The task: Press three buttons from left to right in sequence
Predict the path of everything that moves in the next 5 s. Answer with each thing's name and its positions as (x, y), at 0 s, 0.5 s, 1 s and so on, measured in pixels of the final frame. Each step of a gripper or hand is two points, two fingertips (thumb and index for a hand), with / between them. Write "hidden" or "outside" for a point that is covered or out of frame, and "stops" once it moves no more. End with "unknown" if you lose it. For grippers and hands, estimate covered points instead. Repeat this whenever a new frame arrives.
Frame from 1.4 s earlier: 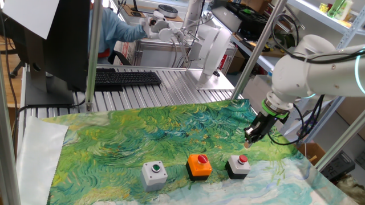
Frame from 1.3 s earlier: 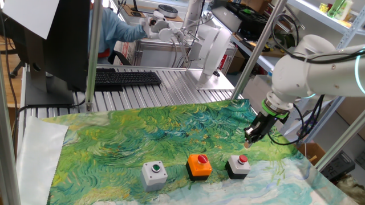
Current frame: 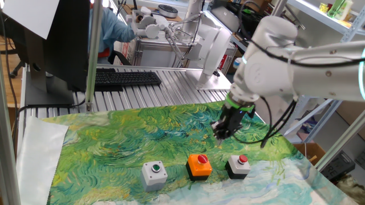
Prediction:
white-gloved human hand: (137, 20)/(136, 14) (136, 22)/(136, 17) (135, 25)/(135, 19) (135, 28)/(134, 22) (135, 29)/(135, 23) (135, 29)/(135, 23) (135, 28)/(135, 22) (137, 23)/(136, 18) (134, 22)/(133, 16) stops
gripper: (218, 144)/(218, 144) (212, 147)/(212, 147) (208, 150)/(208, 150) (208, 158)/(208, 158) (206, 160)/(206, 160) (204, 160)/(204, 160) (205, 160)/(205, 160) (215, 151)/(215, 151) (209, 151)/(209, 151) (200, 149)/(200, 149) (201, 150)/(201, 150)

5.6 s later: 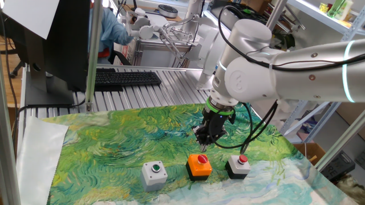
white-gloved human hand: (132, 20)/(131, 15) (132, 20)/(131, 15) (139, 22)/(140, 16) (147, 23)/(148, 17) (152, 23)/(153, 18) (152, 23)/(153, 18) (152, 23)/(153, 18) (151, 23)/(152, 17) (147, 22)/(148, 17) (143, 21)/(143, 16) (140, 22)/(140, 16)
gripper: (201, 150)/(201, 150) (200, 150)/(200, 150) (200, 150)/(200, 150) (201, 150)/(201, 150) (200, 150)/(200, 150) (200, 150)/(200, 150) (200, 150)/(200, 150) (200, 150)/(200, 150) (191, 150)/(191, 150) (176, 152)/(176, 152) (169, 156)/(169, 156)

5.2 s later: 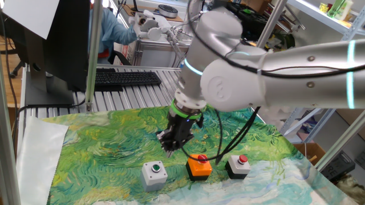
white-gloved human hand: (139, 22)/(139, 17) (138, 25)/(138, 19) (137, 27)/(137, 21) (137, 28)/(137, 22) (136, 29)/(136, 24) (136, 30)/(136, 25) (136, 31)/(136, 26) (137, 27)/(137, 21) (140, 22)/(140, 17) (143, 25)/(143, 19) (145, 26)/(145, 20)
gripper: (166, 157)/(166, 157) (161, 161)/(161, 161) (159, 164)/(159, 164) (157, 166)/(157, 166) (156, 167)/(156, 167) (155, 168)/(155, 168) (155, 168)/(155, 168) (155, 168)/(155, 168) (168, 153)/(168, 153) (170, 159)/(170, 159) (182, 159)/(182, 159)

